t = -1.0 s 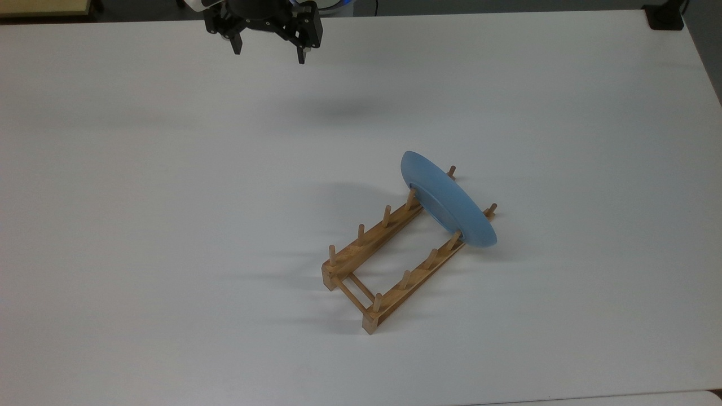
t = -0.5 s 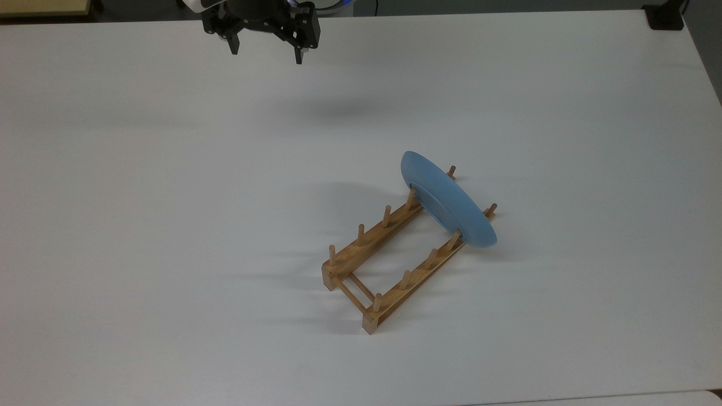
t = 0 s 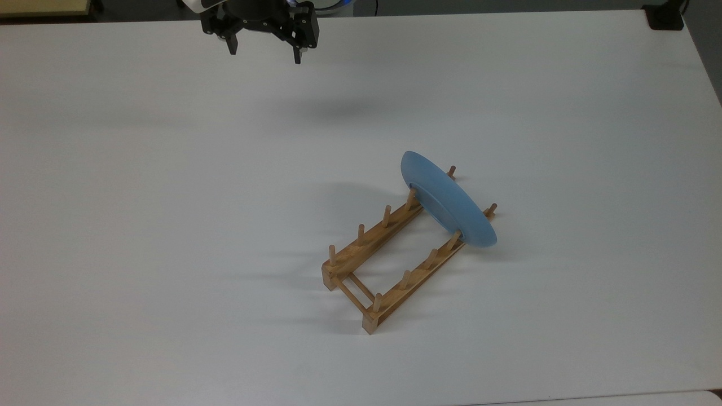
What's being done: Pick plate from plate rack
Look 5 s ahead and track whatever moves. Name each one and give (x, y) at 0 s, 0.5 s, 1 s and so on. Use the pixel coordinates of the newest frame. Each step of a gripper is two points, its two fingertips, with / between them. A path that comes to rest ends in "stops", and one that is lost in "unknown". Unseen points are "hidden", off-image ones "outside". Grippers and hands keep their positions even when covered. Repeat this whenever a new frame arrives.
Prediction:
blue plate: (448, 200) (448, 200) (448, 200) (448, 200) (449, 199) (451, 199) (456, 195) (448, 185) (364, 171) (290, 145) (266, 151)
gripper: (237, 50)/(296, 59) (279, 78)/(339, 80) (369, 132)/(416, 132) (417, 149)/(448, 149) (428, 167)/(444, 167) (432, 170)/(435, 171) (433, 169)/(437, 170) (406, 149)/(411, 150) (307, 164)/(312, 164) (227, 138)/(232, 137) (213, 152)/(216, 152)

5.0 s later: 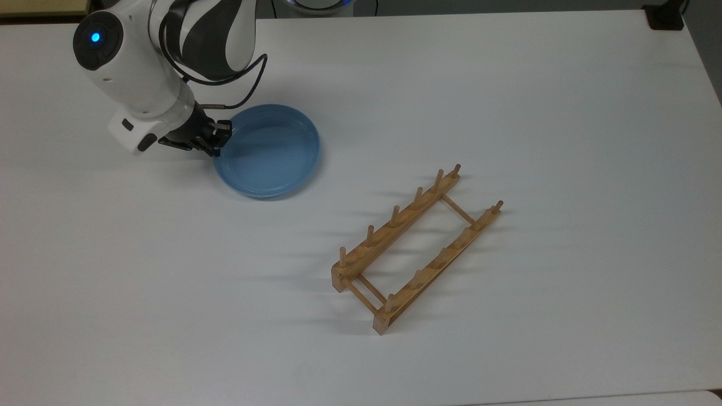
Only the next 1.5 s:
gripper: (213, 152)/(216, 152) (183, 144)/(218, 145) (198, 88)/(255, 93) (198, 66)/(256, 75)

